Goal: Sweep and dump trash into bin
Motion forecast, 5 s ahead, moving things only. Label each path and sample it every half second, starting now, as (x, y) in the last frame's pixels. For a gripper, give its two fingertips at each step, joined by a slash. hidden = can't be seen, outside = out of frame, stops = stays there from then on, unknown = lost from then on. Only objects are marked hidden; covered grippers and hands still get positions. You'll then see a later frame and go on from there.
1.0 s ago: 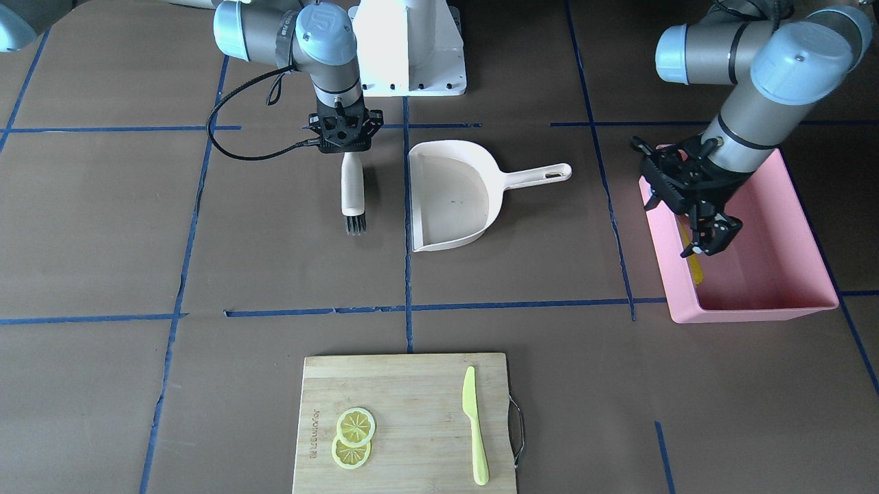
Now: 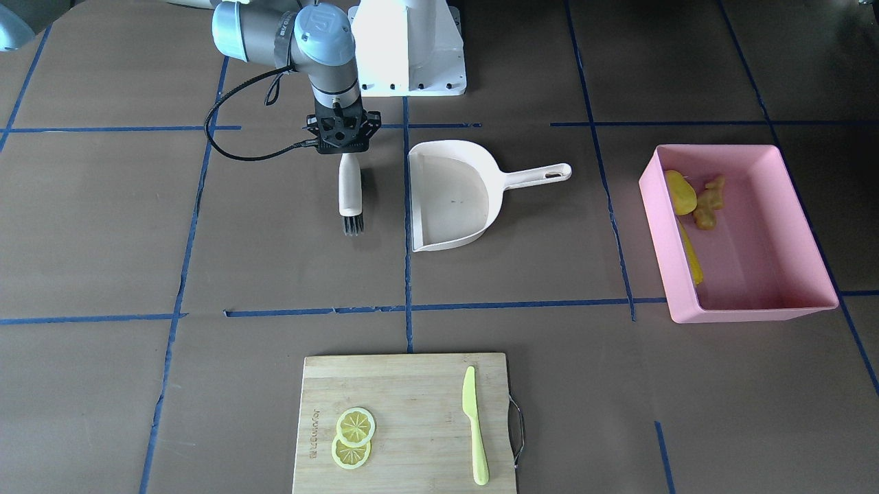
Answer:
white brush with black bristles: (350, 189) (350, 189) (350, 189) (349, 189) (346, 192) (300, 200) (220, 211) (133, 215) (34, 200) (14, 195) (8, 192)
robot's right gripper: (361, 147)/(349, 147) (361, 147)/(348, 148) (360, 147)/(348, 148) (360, 147)/(348, 148) (360, 148)/(348, 149) (339, 153)/(326, 153) (276, 167)/(263, 168) (149, 169)/(135, 171) (61, 149)/(46, 151) (36, 138)/(22, 139) (37, 146)/(23, 146)

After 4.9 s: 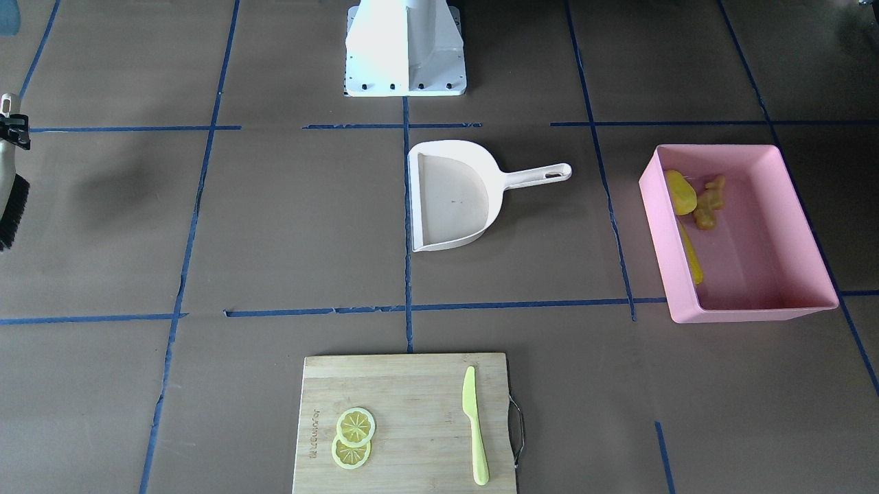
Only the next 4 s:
white brush with black bristles: (6, 192) (14, 194) (23, 195) (30, 196) stops
robot's right gripper: (36, 143)/(21, 143) (43, 154)/(24, 154) (49, 156)/(18, 157) (7, 161)/outside outside outside outside outside outside

